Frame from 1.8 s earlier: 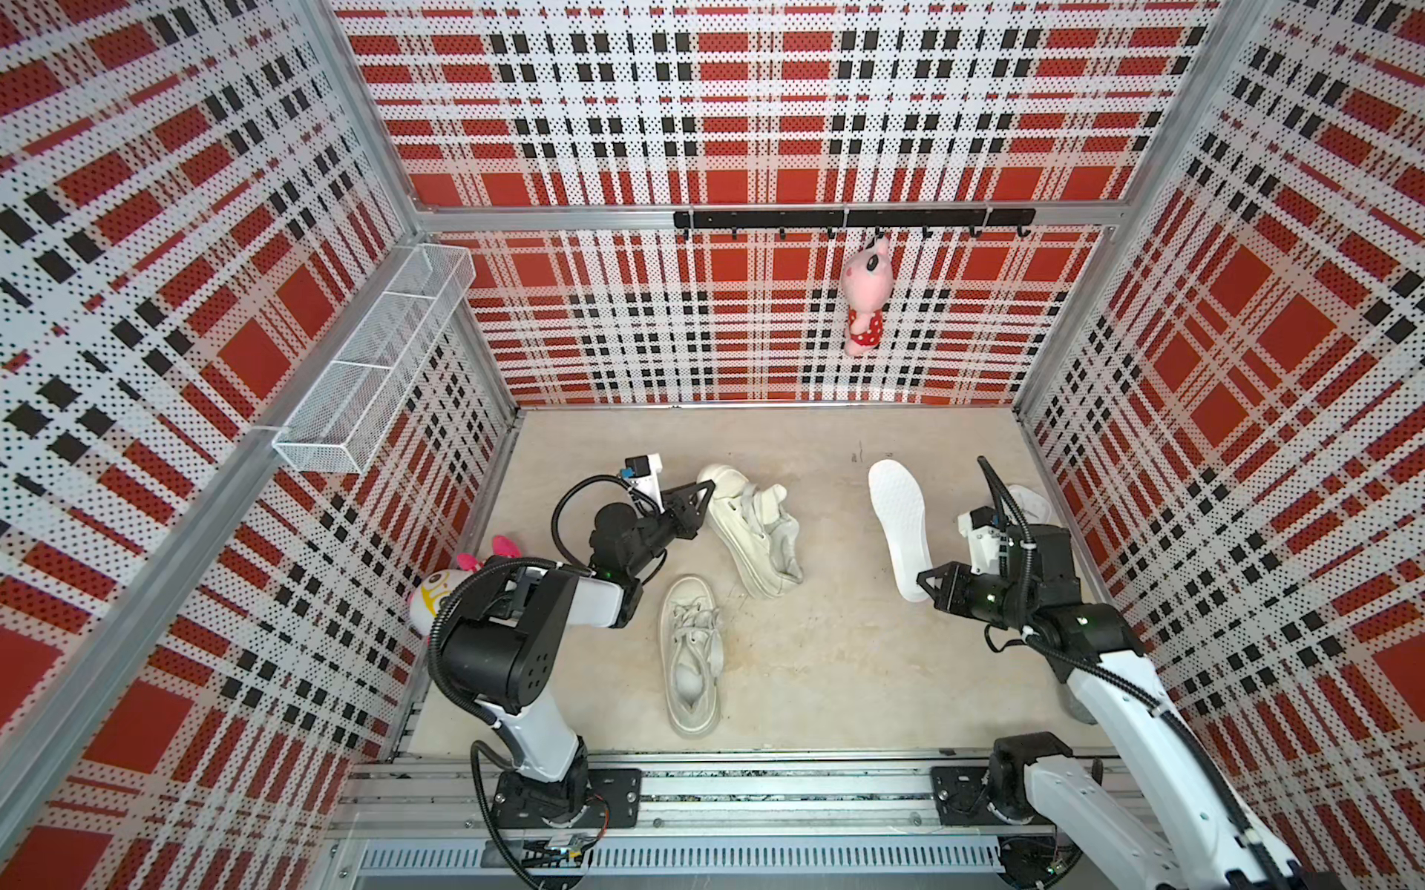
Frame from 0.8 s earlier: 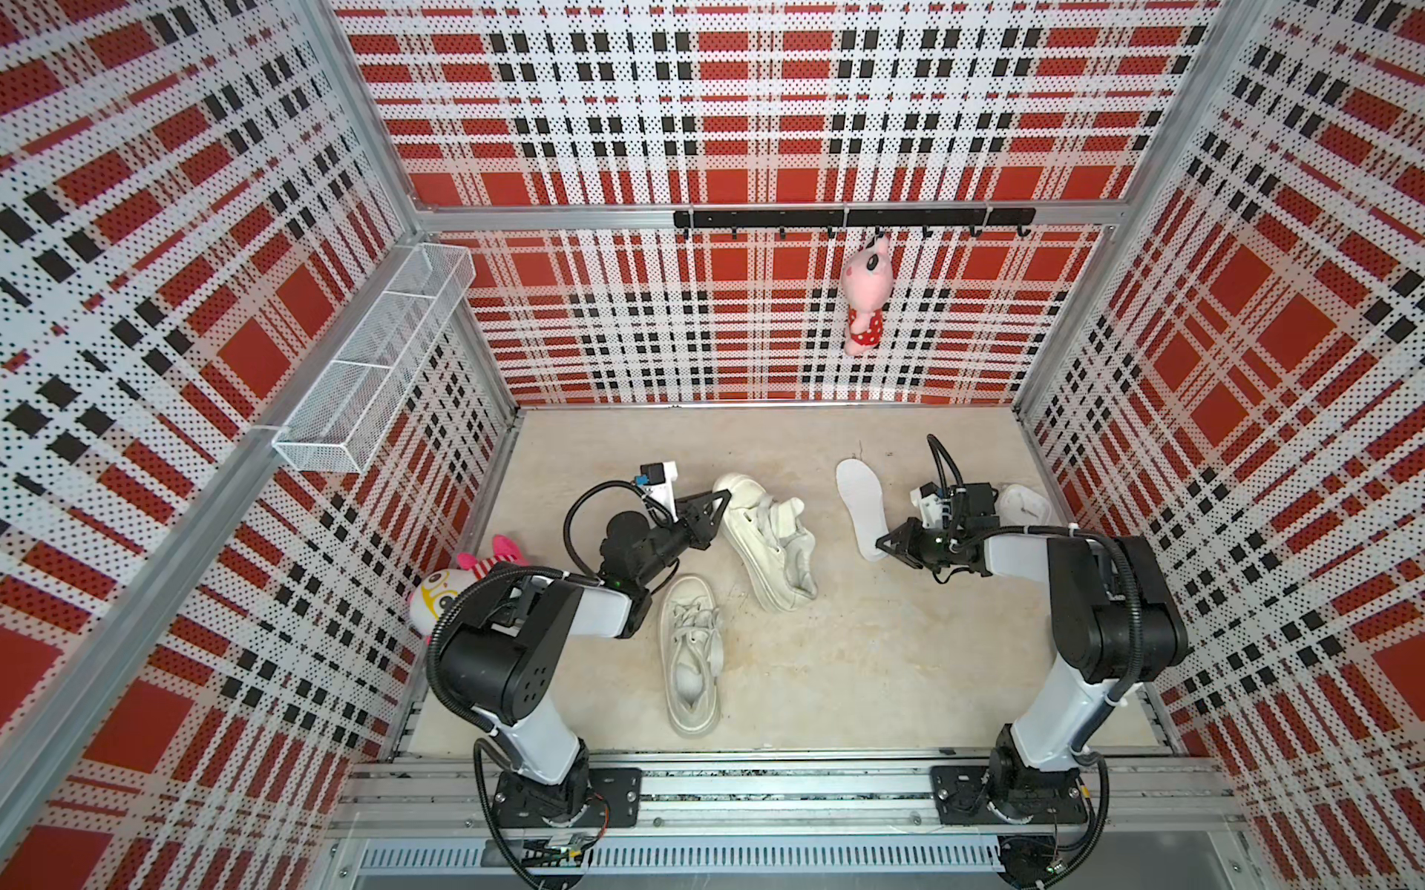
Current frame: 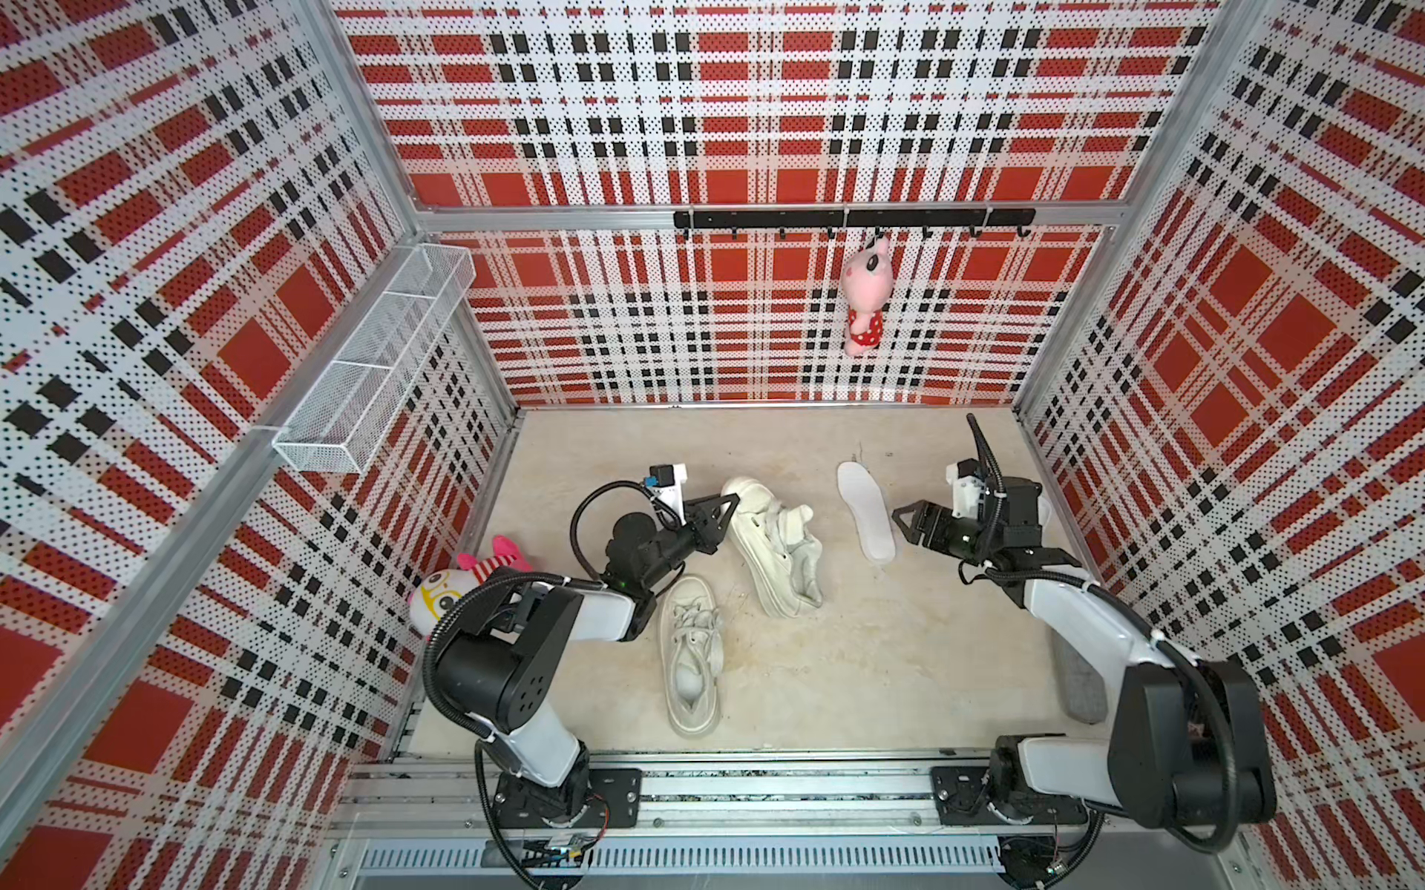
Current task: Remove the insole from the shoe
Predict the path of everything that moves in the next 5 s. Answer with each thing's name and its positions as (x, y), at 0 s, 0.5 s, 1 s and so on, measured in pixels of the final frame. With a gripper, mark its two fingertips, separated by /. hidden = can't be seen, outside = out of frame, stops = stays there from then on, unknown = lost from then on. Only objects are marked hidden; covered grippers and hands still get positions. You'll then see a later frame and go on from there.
white sneaker: (775, 545) (779, 547) (782, 549) (785, 550) (788, 552) (796, 543) (771, 492) (738, 466) (730, 472) (725, 481) (724, 487)
robot's left gripper: (729, 498)/(738, 499) (736, 497)/(745, 499) (736, 497)/(745, 499) (737, 497)/(746, 499) (732, 485)/(753, 492) (653, 456)/(695, 471) (566, 482)/(617, 478) (554, 511)/(603, 496) (560, 518)/(608, 502) (567, 525)/(613, 507) (619, 551)/(664, 538)
robot's right gripper: (892, 515)/(922, 524) (820, 549)/(854, 541) (792, 550)/(819, 543) (792, 538)/(794, 538) (803, 547)/(805, 547) (819, 545)/(821, 545) (791, 482)/(793, 482) (753, 462)/(756, 462) (742, 466)/(744, 467) (733, 468)/(742, 470) (749, 472)/(775, 476)

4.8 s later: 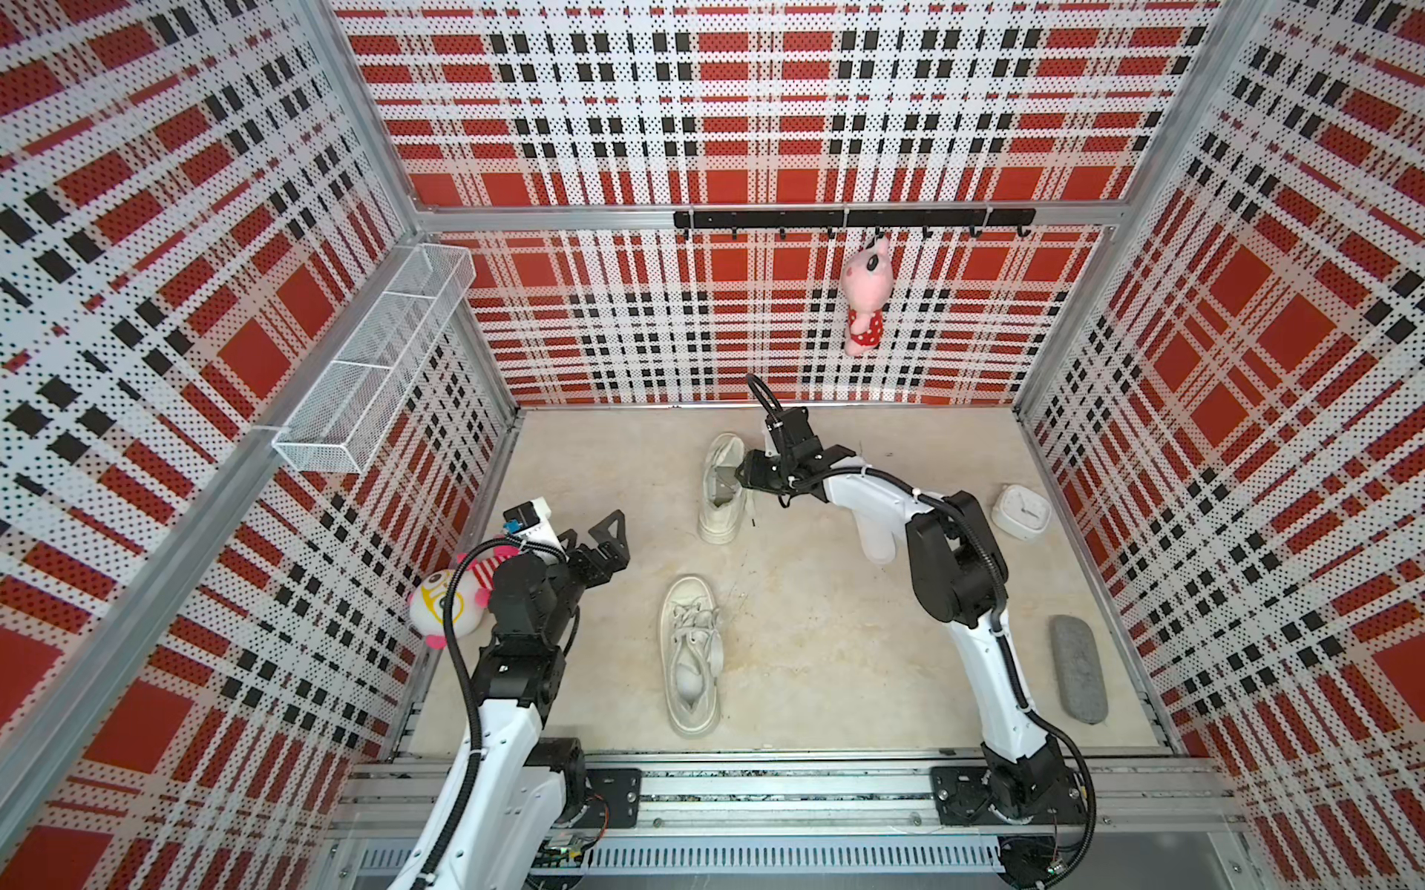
white sneaker: (692, 654) (692, 654) (692, 654) (705, 645) (736, 623) (766, 603) (783, 595) stops
robot's left gripper: (577, 532)/(623, 515) (670, 597)/(715, 586) (678, 645)/(721, 634) (685, 643)/(696, 641) (701, 628)/(708, 627) (761, 591)/(768, 590) (774, 582)/(791, 580) (757, 546)/(786, 544) (696, 548)/(728, 547) (707, 554)/(738, 554) (711, 555)/(741, 556)
robot's right gripper: (735, 472)/(752, 477) (789, 478)/(824, 483) (830, 513)/(874, 518) (829, 516)/(873, 520) (833, 510)/(877, 514) (857, 510)/(902, 517) (862, 518)/(908, 524) (842, 531)/(884, 528) (810, 586)/(838, 583) (806, 606)/(823, 607) (810, 601)/(812, 601)

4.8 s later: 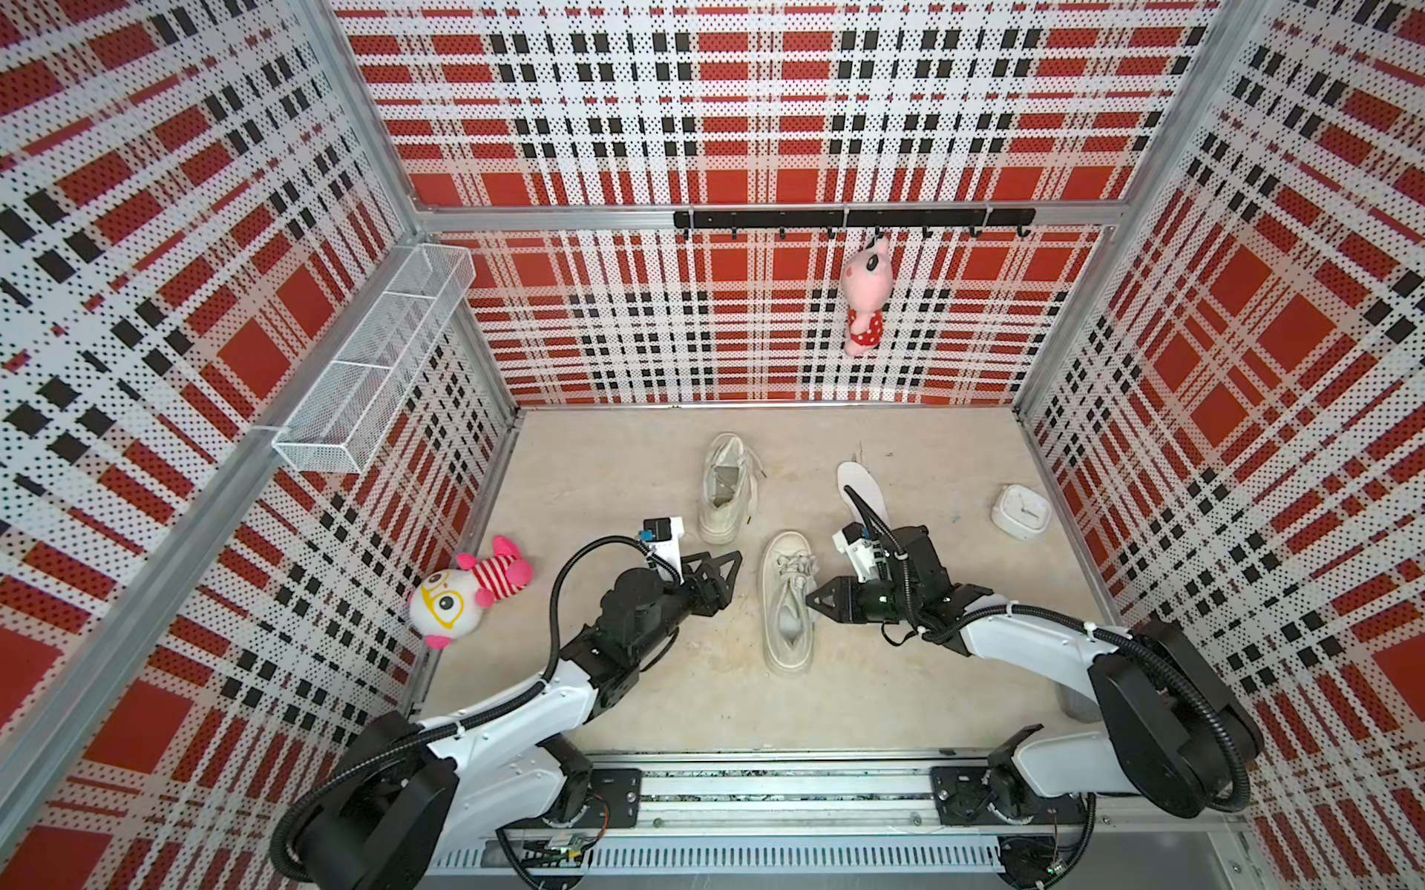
robot's left gripper: (710, 556)/(741, 557) (712, 551)/(744, 555) (741, 560)/(773, 572) (771, 566)/(796, 578) (789, 560)/(807, 569) (804, 565)/(806, 566) (792, 570)/(793, 571) stops
robot's right gripper: (806, 601)/(813, 602) (811, 576)/(812, 576) (803, 534)/(804, 534) (800, 536)/(802, 536) (802, 548)/(803, 548) (807, 550)/(808, 550) (849, 556)/(850, 557) (846, 559)/(852, 560) (840, 566)/(854, 566) (820, 598)/(836, 591) (811, 593)/(823, 587)

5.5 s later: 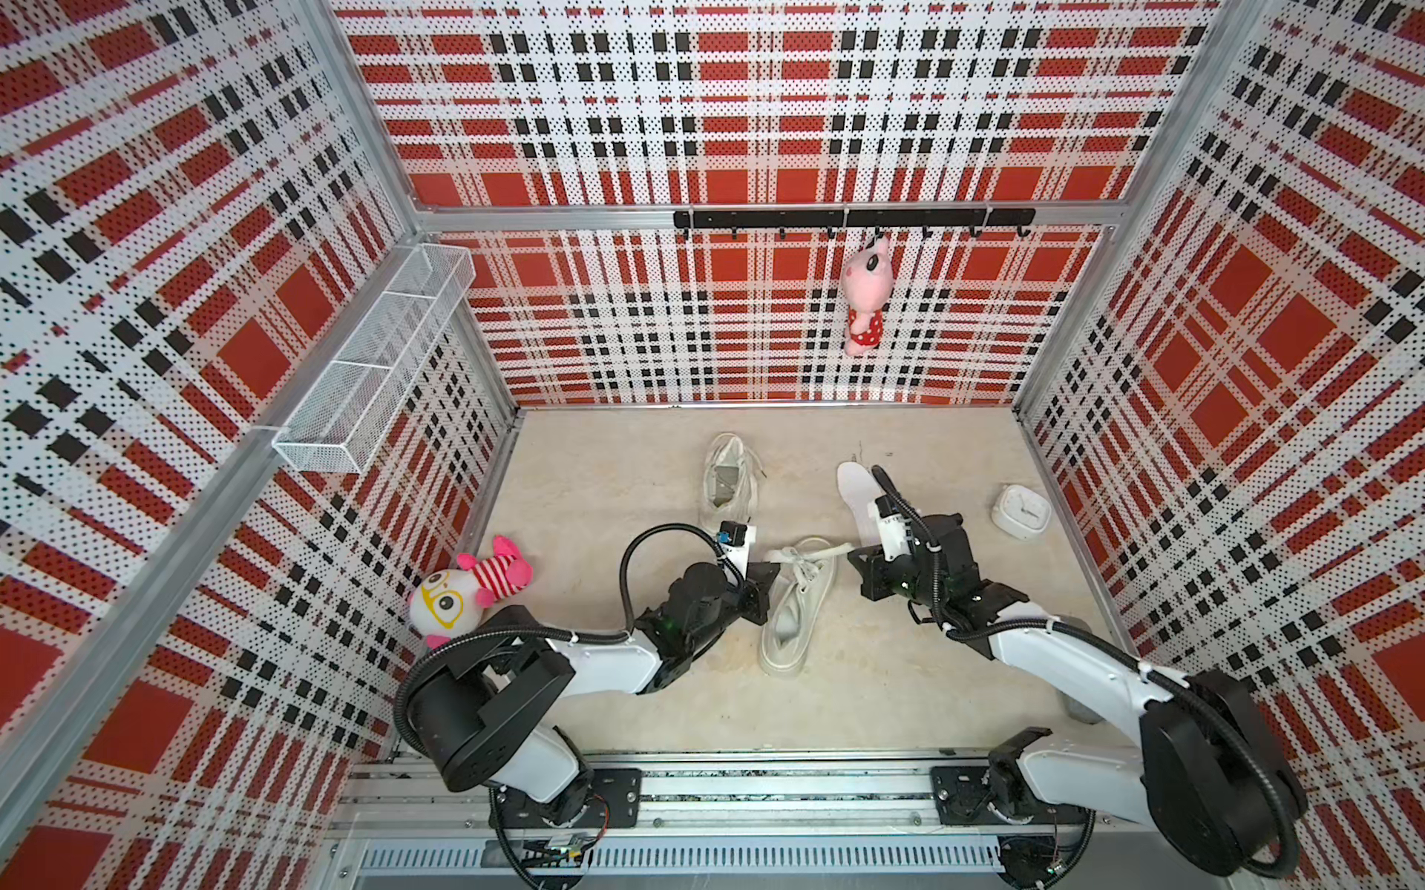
white sneaker: (799, 605) (799, 605) (799, 605) (799, 605) (797, 605) (797, 605) (796, 606) (794, 607) (785, 609) (768, 612) (768, 612)
robot's left gripper: (775, 565)/(777, 566) (765, 570)/(767, 571) (777, 574)/(779, 575) (788, 574)/(789, 575) (791, 575)/(792, 576) (790, 575)/(792, 576) (791, 575)/(792, 576) (791, 574)/(792, 575) (776, 576)/(777, 577) (743, 570)/(744, 570) (744, 571)/(746, 571)
robot's right gripper: (851, 555)/(853, 554) (936, 547)/(938, 548) (906, 532)/(925, 535) (867, 558)/(901, 552) (805, 591)/(836, 579) (805, 583)/(836, 572) (794, 596)/(824, 582) (795, 580)/(825, 569) (818, 570)/(851, 566) (877, 582)/(918, 583) (780, 584)/(822, 562)

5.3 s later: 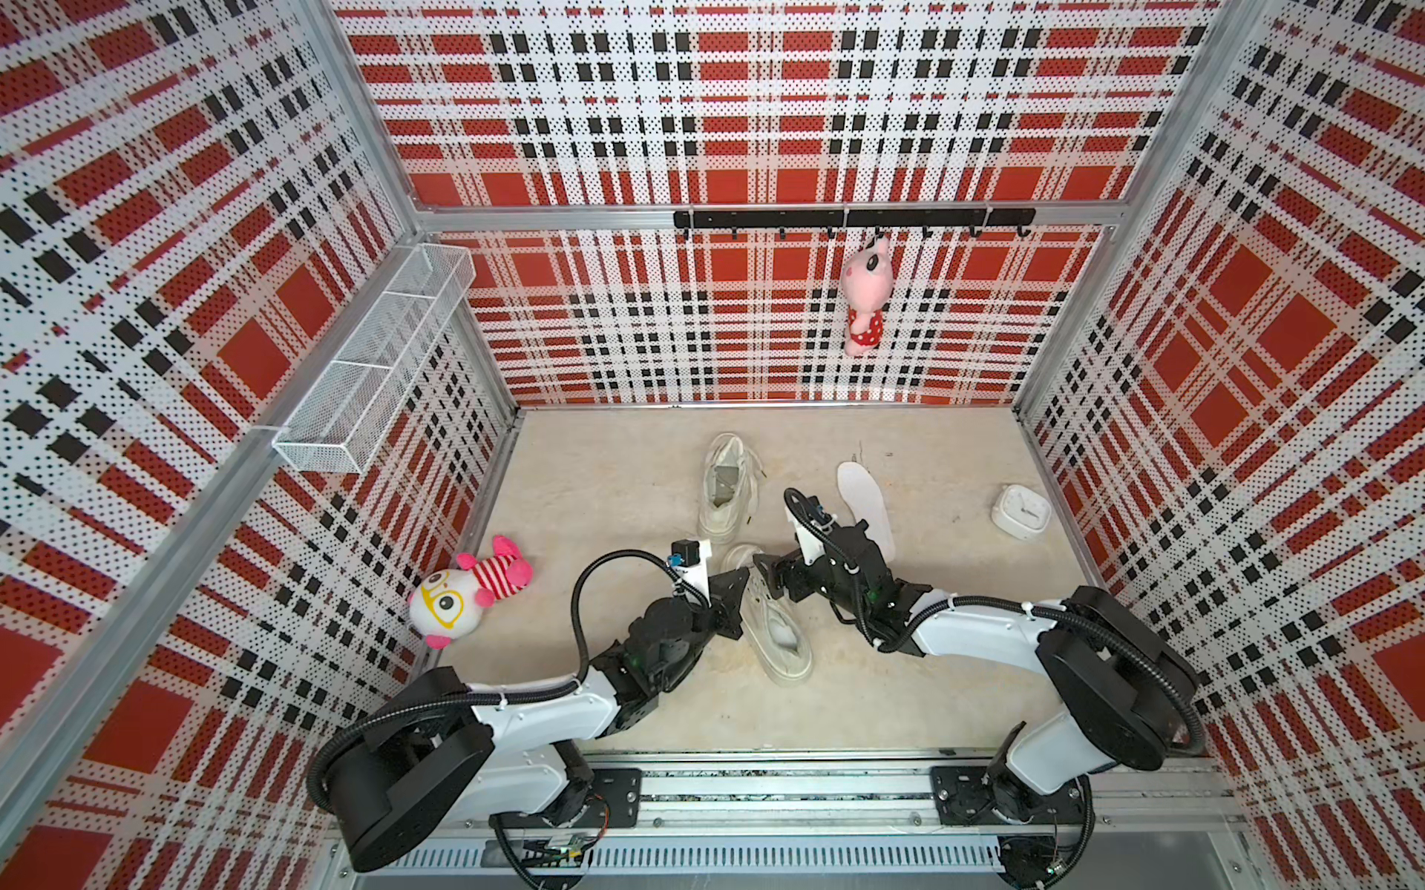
robot's left gripper: (744, 570)/(746, 571) (734, 572)/(736, 572) (719, 581)/(744, 583) (737, 635)/(772, 637) (731, 630)/(761, 628) (727, 618)/(739, 616) (734, 619)/(741, 618) (741, 619)/(747, 619) (744, 619)/(750, 618) (747, 620)/(753, 619) (752, 621)/(766, 621)
robot's right gripper: (756, 557)/(796, 536) (825, 476)/(879, 479) (824, 529)/(872, 520) (775, 625)/(819, 607) (784, 624)/(827, 610) (799, 608)/(842, 597) (773, 626)/(821, 603) (759, 629)/(807, 604) (764, 637)/(815, 616) (768, 590)/(820, 579) (776, 554)/(828, 546)

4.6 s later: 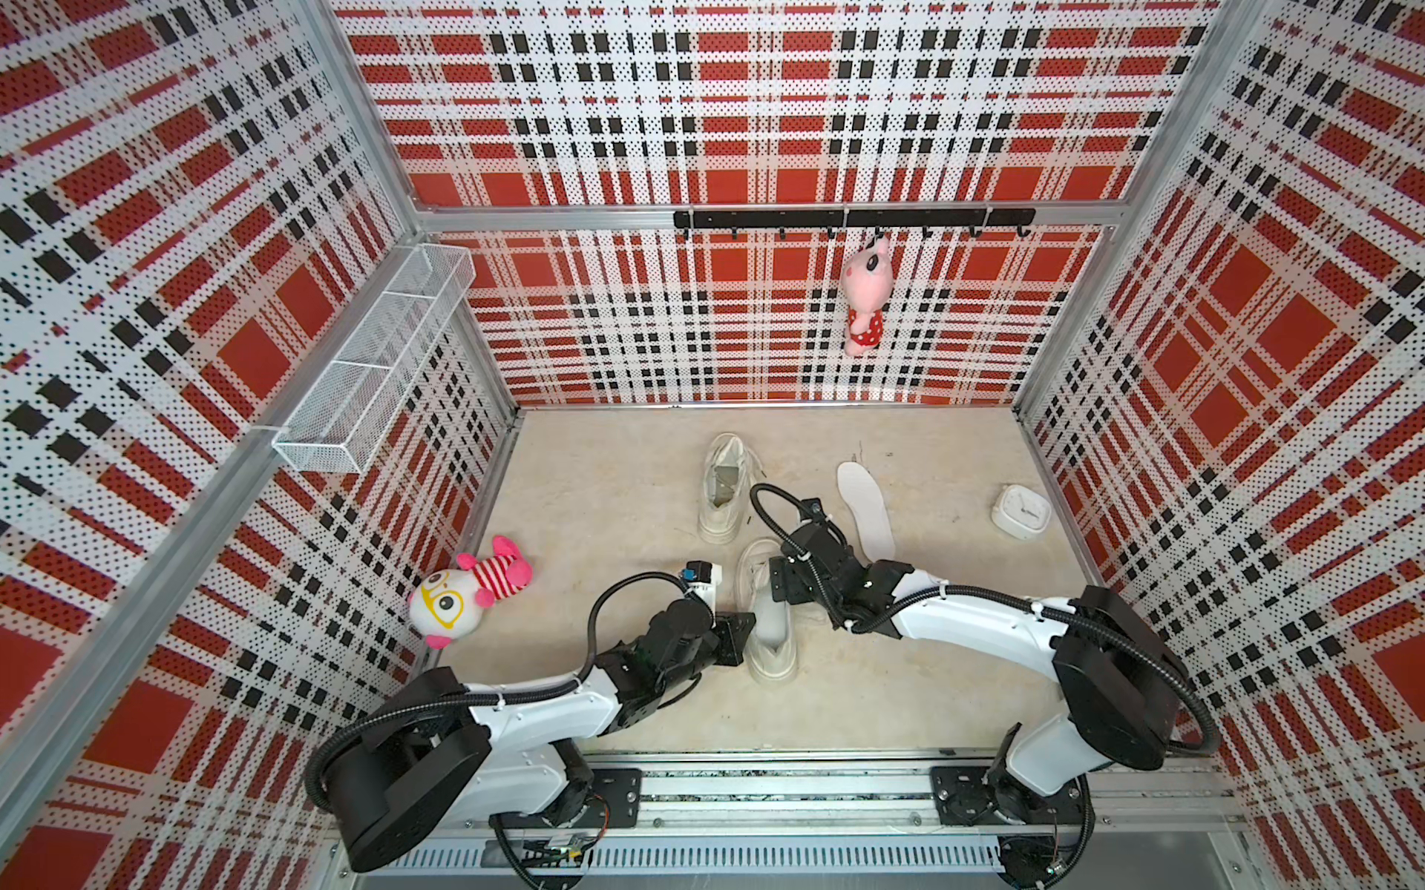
white sneaker: (768, 610) (775, 605) (782, 604) (790, 604) (800, 600) (808, 594) stops
robot's left gripper: (750, 620)/(755, 620) (749, 619)/(771, 620) (694, 568)/(723, 560) (718, 577)/(747, 565) (739, 570)/(764, 557) (757, 566)/(779, 552) (778, 550)/(793, 538) (781, 544)/(792, 539) (781, 529)/(794, 529) stops
robot's right gripper: (775, 565)/(826, 557) (775, 555)/(830, 546) (783, 608)/(830, 600) (812, 605)/(835, 602) (826, 603)/(833, 603) (832, 603)/(837, 603) (831, 604)/(836, 604) (829, 597)/(856, 594) (830, 620)/(843, 617) (814, 612)/(826, 612) (819, 599)/(830, 597)

